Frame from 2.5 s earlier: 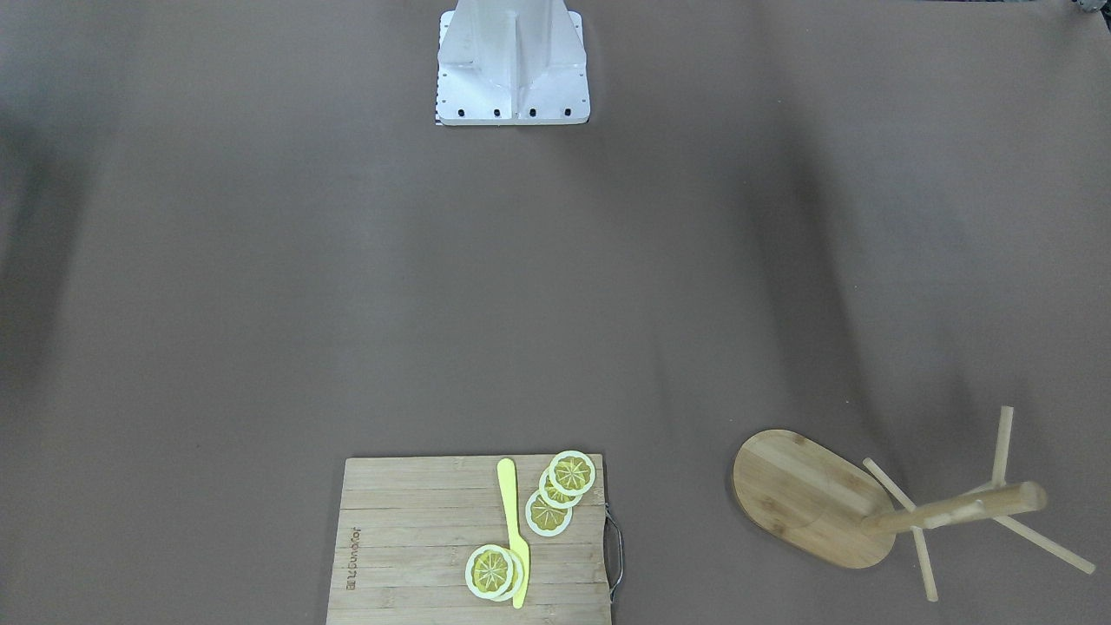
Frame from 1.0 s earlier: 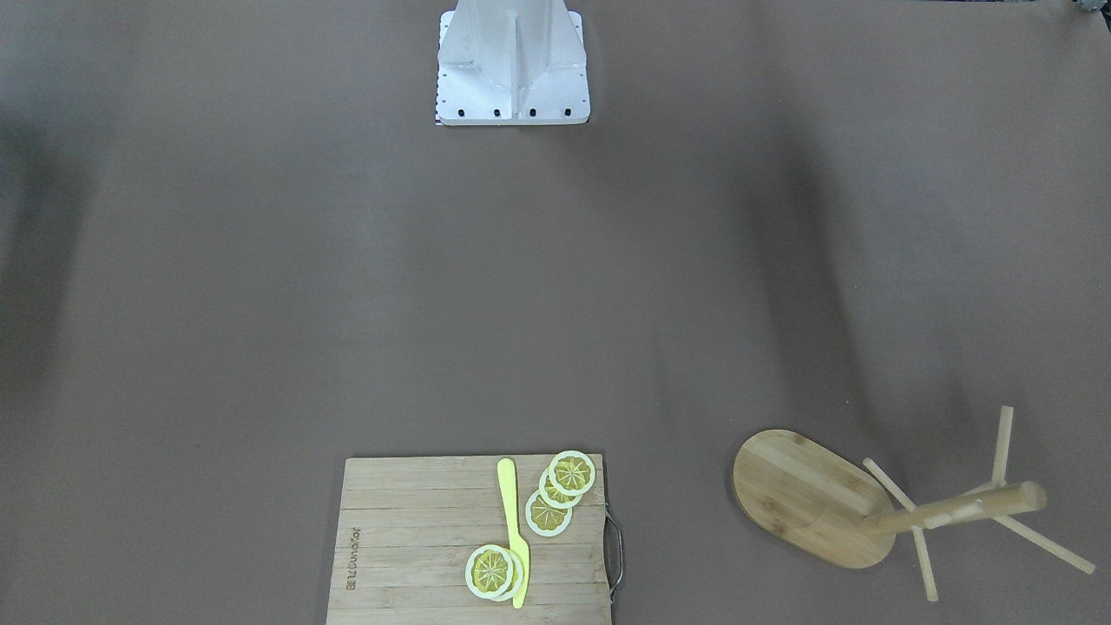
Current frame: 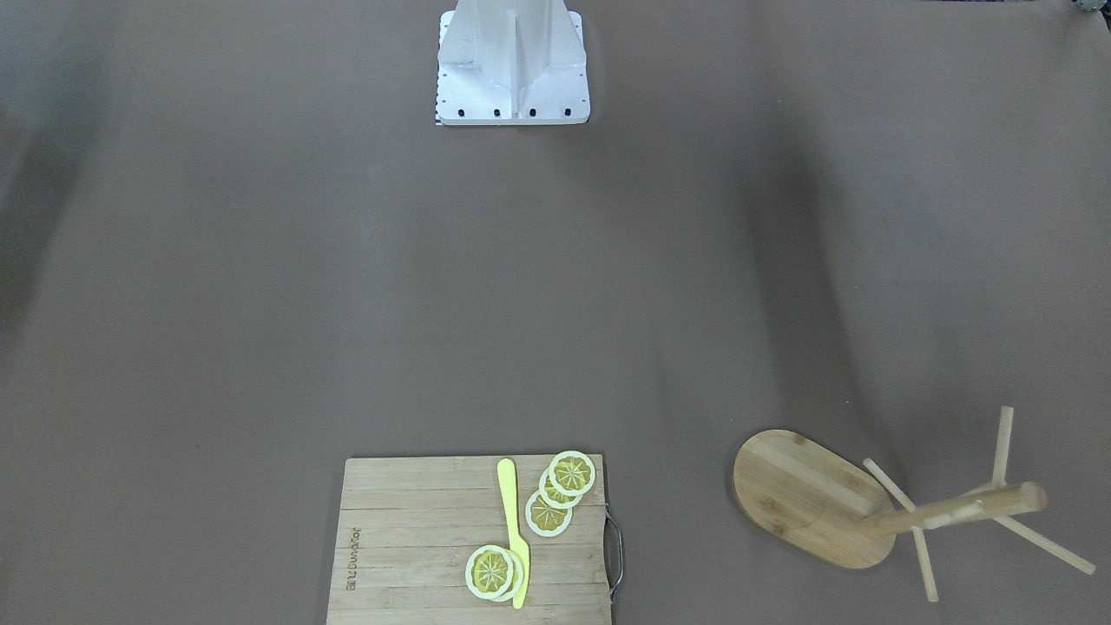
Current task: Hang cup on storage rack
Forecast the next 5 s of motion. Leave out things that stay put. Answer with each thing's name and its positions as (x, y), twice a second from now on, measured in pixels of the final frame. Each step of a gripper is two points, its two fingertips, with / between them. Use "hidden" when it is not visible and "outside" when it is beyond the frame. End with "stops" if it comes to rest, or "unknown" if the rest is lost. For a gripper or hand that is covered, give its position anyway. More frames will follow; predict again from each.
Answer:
blue mug: hidden hidden hidden hidden hidden hidden hidden hidden hidden (0, 293) (161, 306)
robot's right gripper: outside outside outside outside outside outside outside outside outside outside (67, 295)/(65, 294)

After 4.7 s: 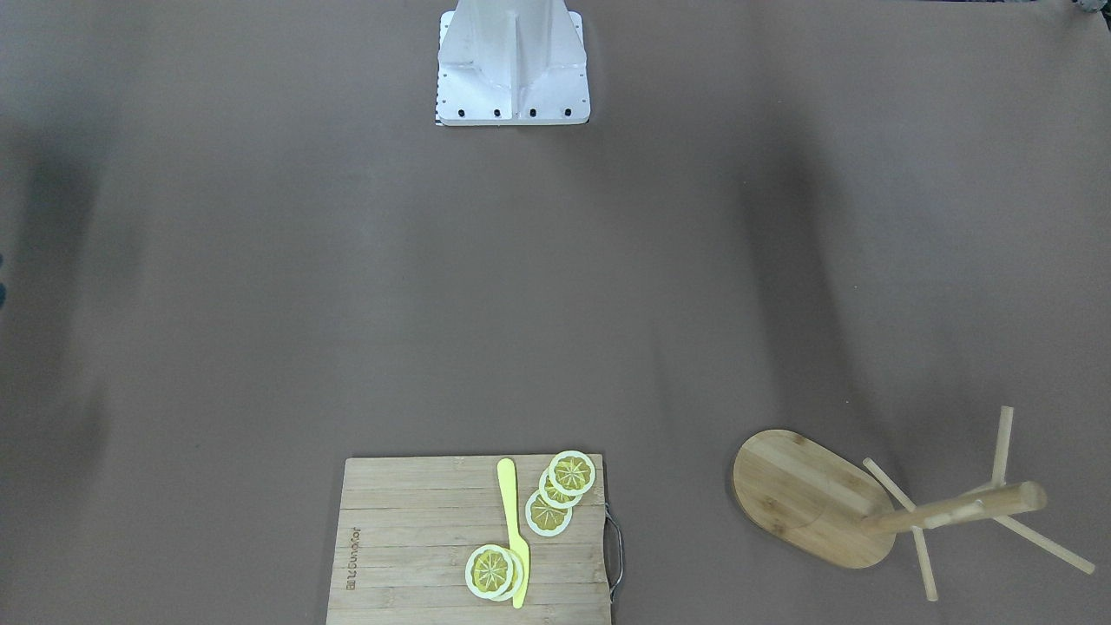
blue mug: (0, 293) (255, 314) (375, 296) (479, 273) (498, 279) (513, 286) (521, 290) stops
robot's left gripper: outside outside outside outside outside outside outside outside (1076, 280)/(1003, 266) (889, 244)/(824, 219) (694, 250)/(632, 218)
robot's right gripper: outside (198, 301)/(196, 300) (418, 264)/(416, 262) (461, 251)/(459, 250) (490, 264)/(488, 262) (499, 267)/(497, 265) (528, 271)/(499, 242) (505, 280)/(463, 242) (360, 305)/(320, 262) (193, 338)/(152, 294) (55, 374)/(2, 338)

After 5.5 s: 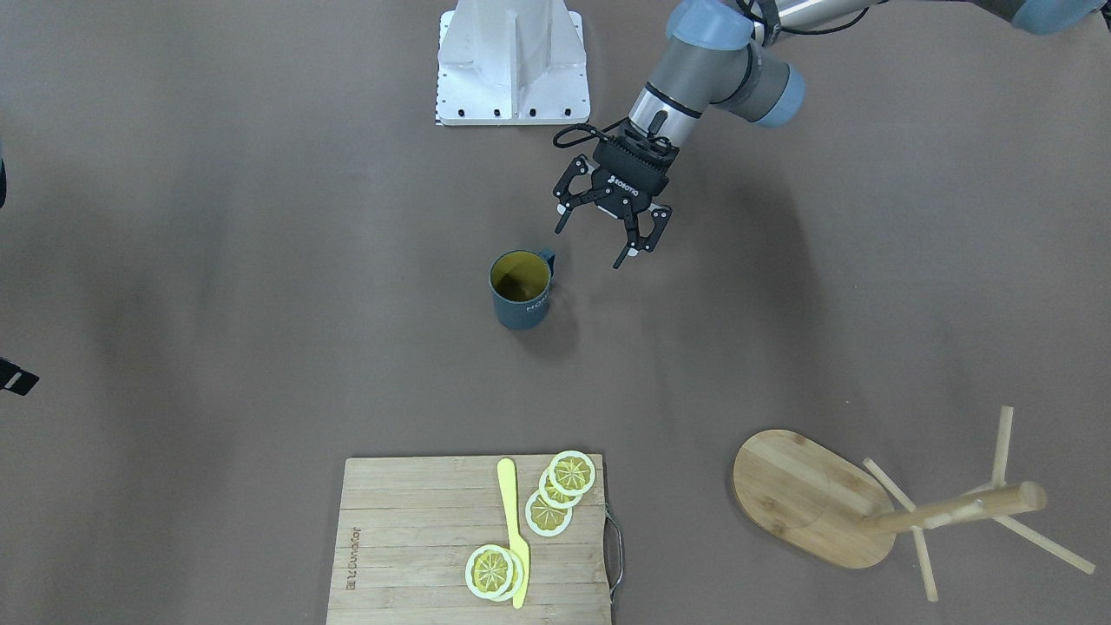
blue mug: (523, 288) (523, 288) (522, 288) (519, 288) (515, 289) (510, 290) (509, 285) (507, 280) (590, 303) (690, 332) (785, 360)
robot's left gripper: (613, 265)/(560, 233) (591, 265)/(542, 231) (573, 260)/(526, 227) (557, 262)/(522, 237) (541, 254)/(527, 245) (538, 254)/(526, 245) (530, 246)/(519, 238) (528, 238)/(517, 229) (597, 248)/(588, 240) (663, 252)/(660, 244) (793, 303)/(800, 297)
robot's right gripper: (27, 384)/outside (31, 383)/outside (33, 383)/outside (33, 383)/outside (34, 383)/outside (35, 383)/outside (37, 382)/outside (39, 379)/outside (36, 375)/outside (38, 371)/outside (44, 367)/outside

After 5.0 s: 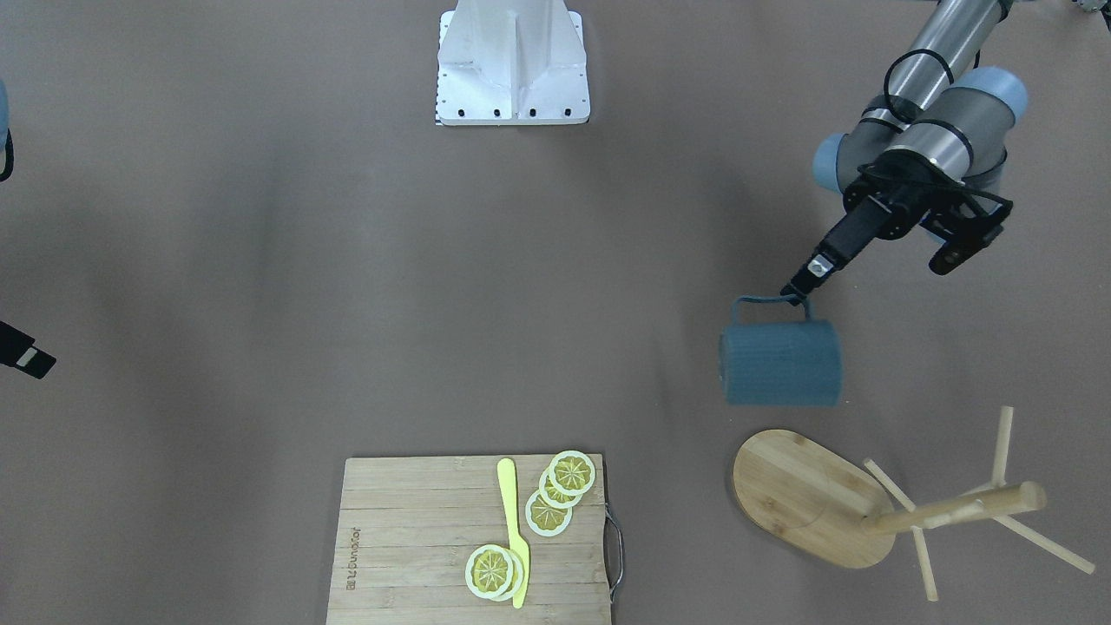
blue mug: (781, 358) (829, 384) (872, 410) (850, 436) (852, 460) (865, 484) (877, 503) (888, 511) (898, 519) stops
robot's left gripper: (784, 300)/(790, 294) (853, 329)/(865, 323) (868, 343)/(882, 339) (851, 369)/(865, 365) (830, 389)/(843, 386) (837, 406)/(851, 403) (871, 435)/(886, 434) (884, 445)/(900, 444) (890, 448)/(906, 449) stops
robot's right gripper: (44, 367)/outside (48, 359)/outside (51, 352)/outside (52, 349)/outside (54, 348)/outside (56, 345)/outside stops

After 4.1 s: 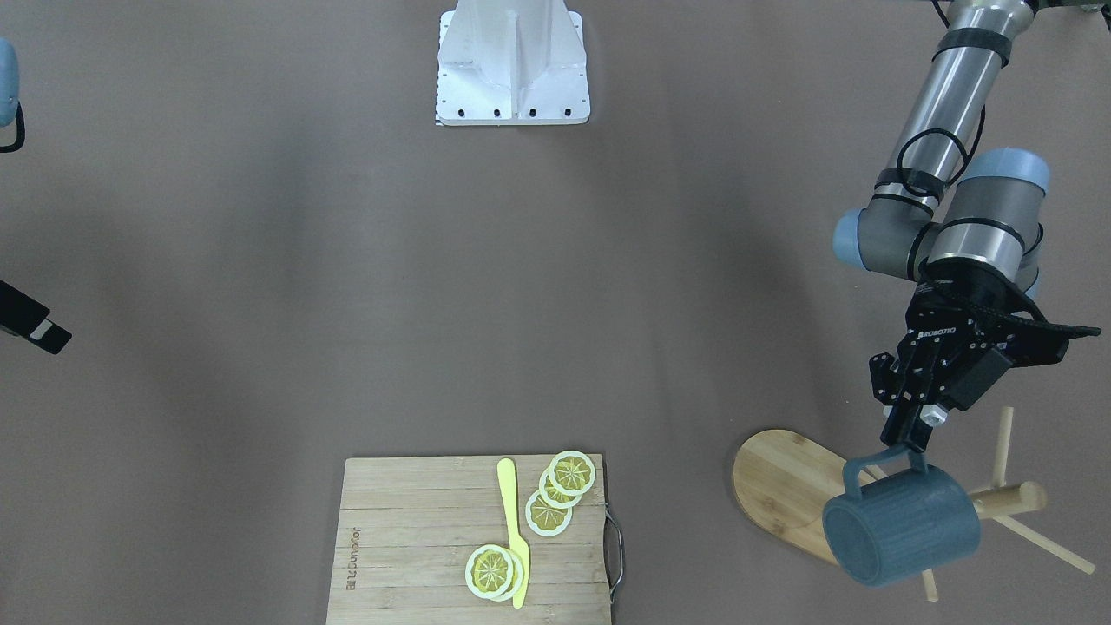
blue mug: (901, 521) (903, 522) (905, 523) (907, 523) (909, 523) (911, 523) (914, 523) stops
robot's left gripper: (890, 449)/(907, 450) (892, 451)/(909, 452) (893, 452)/(910, 453) (895, 455)/(912, 456) (896, 458)/(913, 460) (897, 459)/(915, 461) (906, 450)/(925, 452) (913, 442)/(932, 444) (914, 441)/(932, 443) (892, 432)/(956, 439) (905, 424)/(994, 433)

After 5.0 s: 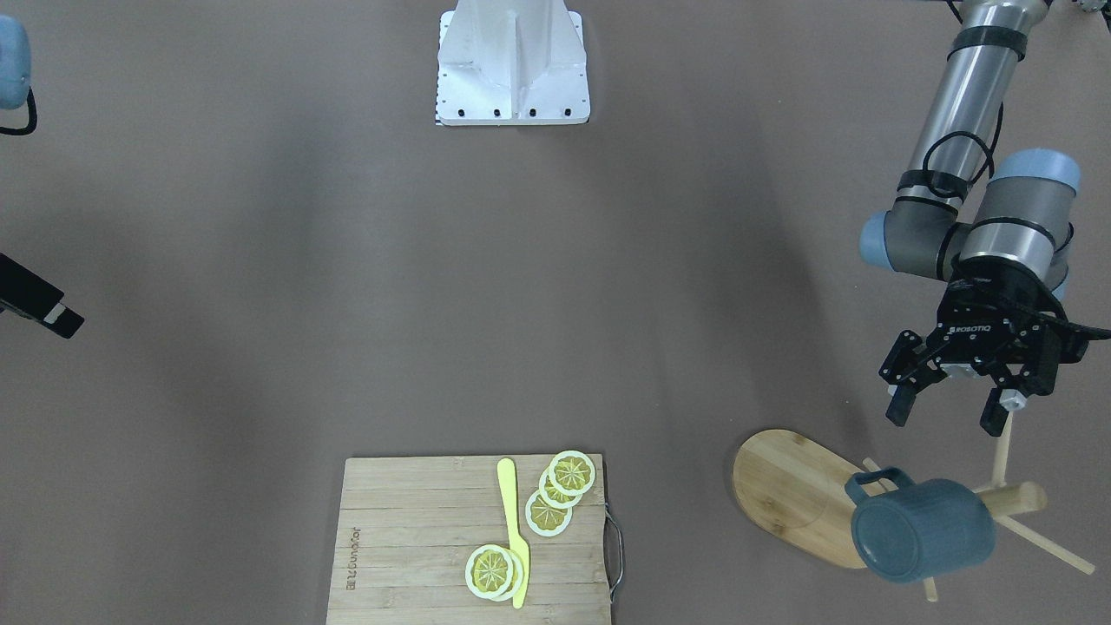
robot's left gripper: (899, 425)/(987, 434) (1011, 357)/outside outside outside outside outside outside outside outside stops
robot's right gripper: (71, 328)/(8, 306) (67, 321)/(3, 299) (22, 328)/outside outside outside outside outside outside outside outside outside

